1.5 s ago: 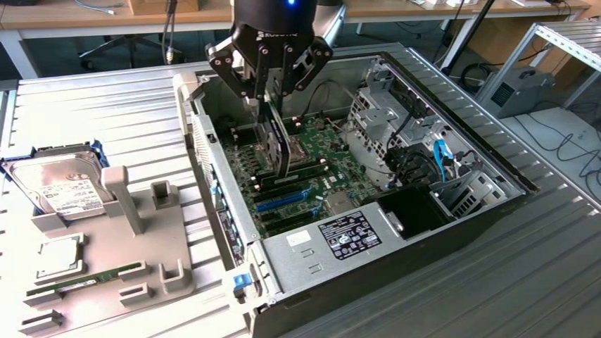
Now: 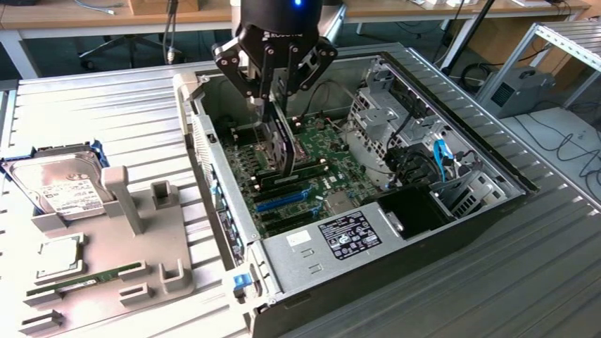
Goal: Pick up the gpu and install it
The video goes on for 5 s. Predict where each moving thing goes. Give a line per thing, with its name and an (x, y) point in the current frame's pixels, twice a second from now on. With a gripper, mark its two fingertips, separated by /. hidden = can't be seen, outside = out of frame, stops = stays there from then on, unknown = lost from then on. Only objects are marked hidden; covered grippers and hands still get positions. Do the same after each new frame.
graphics card with black fan: (278, 131) (280, 130) (282, 130) (284, 130) (286, 129) (288, 129) (290, 129) (293, 128) (296, 128) (298, 127) (301, 127)
gripper: (279, 115)/(267, 117) (281, 115)/(269, 117) (283, 115)/(271, 117) (285, 115)/(273, 117) (287, 115)/(275, 116) (289, 114)/(276, 116) (290, 114)/(278, 116) (292, 114)/(280, 116) (295, 113)/(283, 115) (298, 113)/(286, 114) (301, 112)/(289, 114)

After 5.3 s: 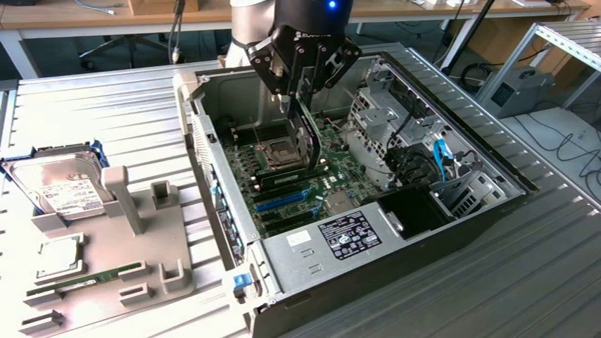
graphics card with black fan: (303, 127) (307, 126) (310, 126) (313, 126) (316, 126) (317, 126) (319, 126) (320, 126) (322, 126) stops
gripper: (302, 112)/(291, 114) (306, 111)/(294, 113) (310, 112)/(299, 113) (312, 112)/(300, 114) (314, 112)/(303, 114) (316, 112)/(304, 114) (318, 112)/(307, 114) (319, 113)/(308, 114) (321, 113)/(310, 115) stops

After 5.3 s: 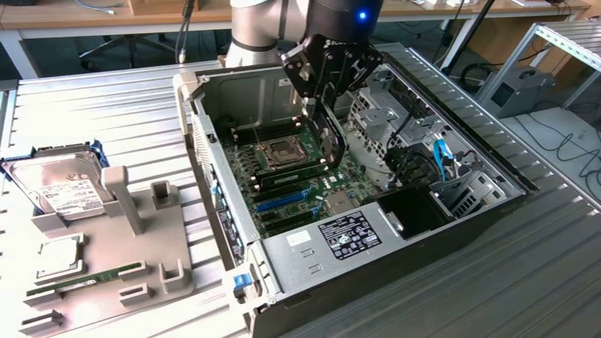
graphics card with black fan: (327, 127) (328, 127) (330, 127) (332, 127) (333, 127) (334, 127) (336, 127) (337, 127) stops
gripper: (326, 113)/(315, 115) (327, 113)/(317, 115) (329, 113)/(319, 115) (331, 114)/(320, 115) (332, 114)/(322, 115) (334, 114)/(324, 115) (336, 114)/(325, 116) (337, 114)/(327, 116) stops

